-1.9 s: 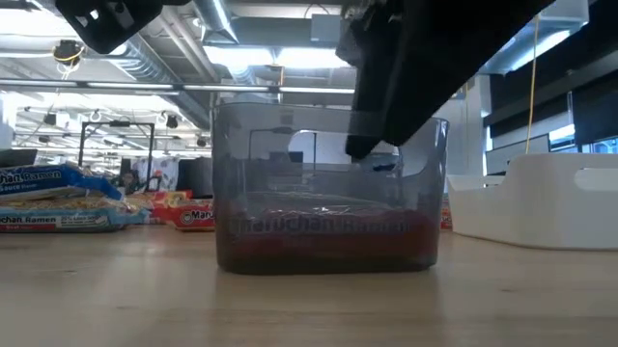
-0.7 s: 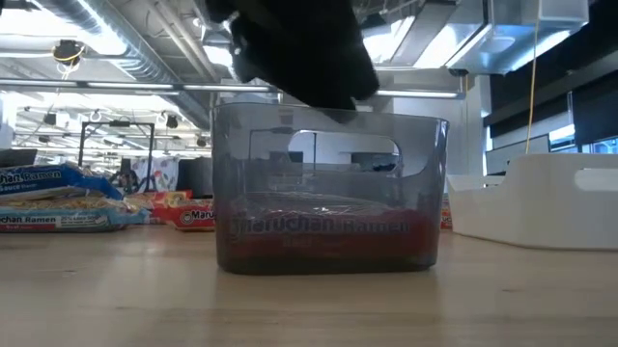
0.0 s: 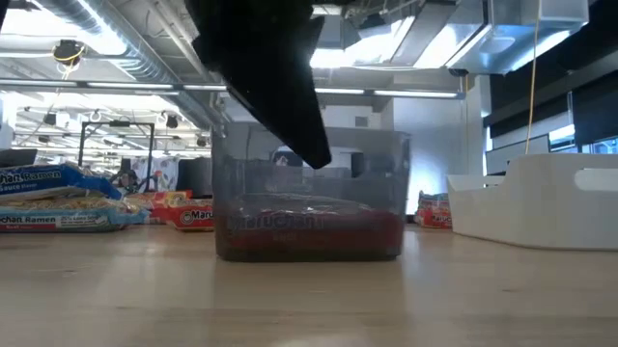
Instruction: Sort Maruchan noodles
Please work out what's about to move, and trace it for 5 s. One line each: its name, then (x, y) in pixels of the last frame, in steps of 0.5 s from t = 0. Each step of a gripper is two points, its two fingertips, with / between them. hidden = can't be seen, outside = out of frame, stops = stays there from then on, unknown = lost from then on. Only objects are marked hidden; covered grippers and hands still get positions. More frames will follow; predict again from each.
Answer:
translucent gray plastic bin: (310, 192) (338, 101) (340, 43) (309, 29) (337, 3) (372, 0) (361, 32) (189, 118) (174, 127) (207, 172) (214, 183)
red Maruchan ramen packet: (311, 225) (346, 149) (344, 72) (323, 72) (332, 60) (311, 125) (280, 228) stops
robot's left gripper: (322, 166)/(323, 166) (346, 46)/(346, 46) outside outside outside outside outside outside (152, 25)/(151, 25) (212, 148)/(204, 144) (201, 28)/(179, 1)
robot's right gripper: outside outside outside/(608, 68) (521, 72)/(513, 88) (498, 48)/(497, 63) (504, 29)/(502, 46) (553, 45)/(537, 63) outside/(615, 66) outside/(606, 53) outside/(605, 50) (533, 65)/(517, 81)

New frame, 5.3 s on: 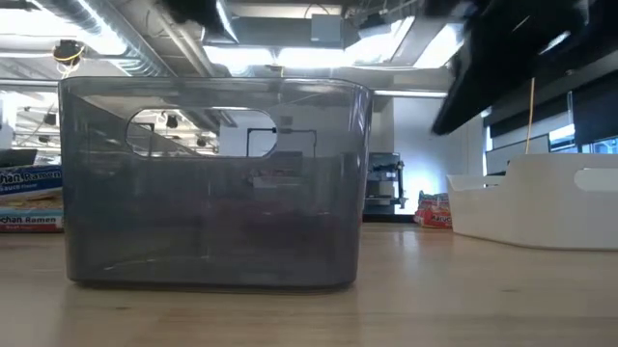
red Maruchan ramen packet: (280, 228) (280, 228) (280, 228) (302, 227) (324, 226) (332, 226) stops
red Maruchan ramen packet: (219, 214) (219, 214) (219, 214) (227, 214) (235, 213) (249, 206) (266, 198) (273, 170) (280, 142) (281, 112) (273, 85)
robot's left gripper: (224, 38)/(217, 25) (217, 151)/(220, 150) (223, 195)/(226, 195) (250, 212)/(250, 212) (258, 195)/(258, 196) (188, 210)/(190, 208) (225, 221)/(227, 220) (234, 199)/(236, 198) (226, 130)/(227, 125) (252, 53)/(249, 31) (270, 69)/(263, 36)
robot's right gripper: (438, 125)/(434, 125) (355, 138)/(359, 139) (308, 159)/(322, 169) (282, 188)/(305, 206) (270, 200)/(295, 222) (266, 196)/(289, 219) (253, 174)/(273, 204) (249, 162)/(262, 188) (269, 124)/(271, 134) (276, 89)/(276, 100) (271, 72)/(270, 84)

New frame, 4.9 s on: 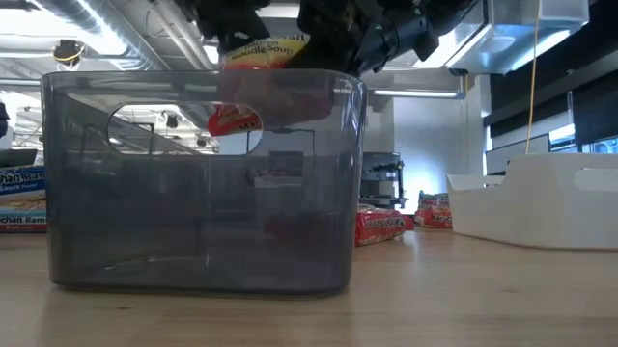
translucent gray plastic bin: (203, 182) (203, 182) (203, 182) (203, 182) (203, 182) (199, 181) (186, 179) (198, 181) (209, 183) (220, 184) (219, 184)
red Maruchan ramen packet: (273, 86) (273, 83) (272, 81) (264, 79) (254, 77) (272, 106) (253, 133) (247, 150) (241, 168) (235, 185) (237, 188)
robot's left gripper: (271, 70)/(265, 39) (259, 79)/(253, 46) (263, 89)/(260, 73) (253, 70)/(251, 62) (251, 79)/(247, 71) (268, 101)/(267, 93) (248, 125)/(246, 118) (227, 164)/(226, 159) (231, 168)/(232, 163) (234, 157)/(236, 146) (238, 144)/(241, 136)
robot's right gripper: (269, 72)/(269, 83) (270, 78)/(270, 88) (267, 70)/(267, 83) (359, 54)/(350, 81) (451, 71)/(432, 98) (480, 100)/(459, 126) (471, 101)/(454, 125) (466, 102)/(449, 124) (467, 99)/(450, 123) (470, 95)/(451, 121) (445, 98)/(435, 118)

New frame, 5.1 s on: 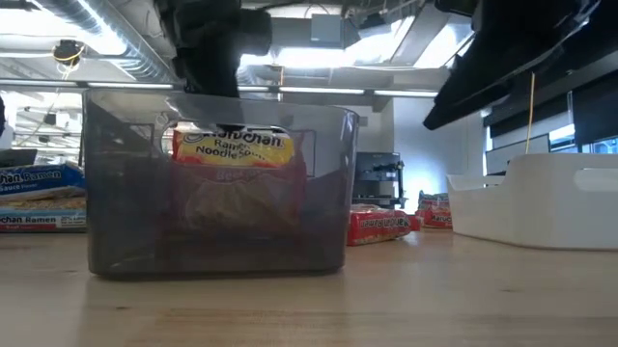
translucent gray plastic bin: (218, 184) (218, 184) (183, 183) (129, 181) stops
red Maruchan ramen packet: (346, 225) (346, 225) (362, 227) (439, 242) (554, 266) (589, 280) (589, 280) (583, 281) (561, 284) (564, 284) (570, 277)
red Maruchan ramen packet: (238, 189) (238, 189) (235, 188) (230, 187) (226, 189) stops
robot's left gripper: (238, 137)/(242, 130) (283, 85)/(287, 72) (305, 76)/(310, 59) (300, 70)/(307, 47) outside outside outside (567, 154)/outside (441, 230)/(498, 229) (418, 253)/(470, 256) (498, 231)/(591, 217)
robot's right gripper: (436, 98)/(429, 116) (370, 136)/(374, 142) (374, 205)/(374, 205) (455, 216)/(454, 216) outside outside outside outside outside outside outside

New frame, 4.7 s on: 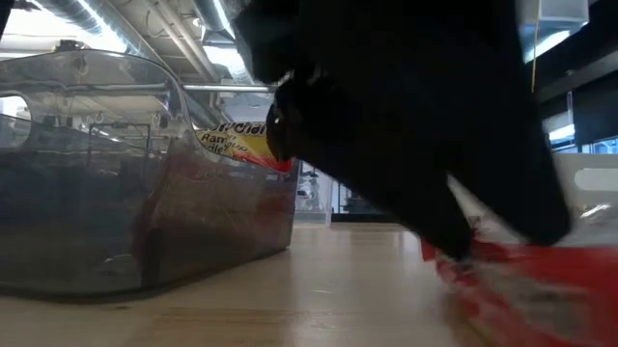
red Maruchan ramen packet: (570, 284) (566, 277) (549, 284) (544, 284) (543, 284) (547, 284) (540, 284) (502, 284) (502, 284) (502, 284) (543, 281)
robot's left gripper: (473, 247)/(552, 241) (493, 196)/(579, 172) (454, 73)/(517, 21) (408, 54)/outside (365, 198)/(356, 226) (419, 217)/(415, 254) (554, 127)/outside (601, 24)/outside (386, 92)/(426, 58) (303, 213)/(306, 225) (349, 289)/(346, 321)

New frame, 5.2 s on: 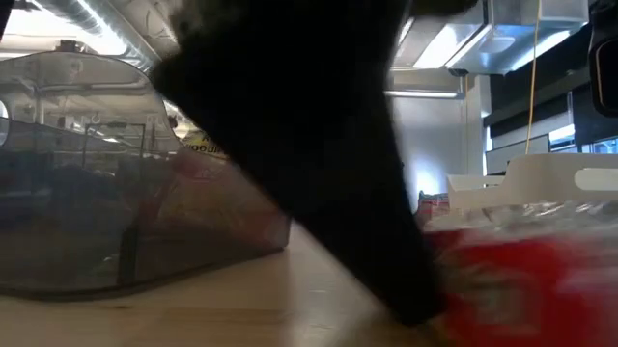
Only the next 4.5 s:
red Maruchan ramen packet: (560, 280) (578, 207) (589, 164) hidden hidden hidden hidden hidden hidden hidden
robot's left gripper: (403, 289)/(420, 317) (521, 222)/(606, 216) (412, 52)/(437, 5) outside outside outside outside outside outside outside
robot's right gripper: outside outside/(609, 259) outside outside outside outside outside outside outside outside

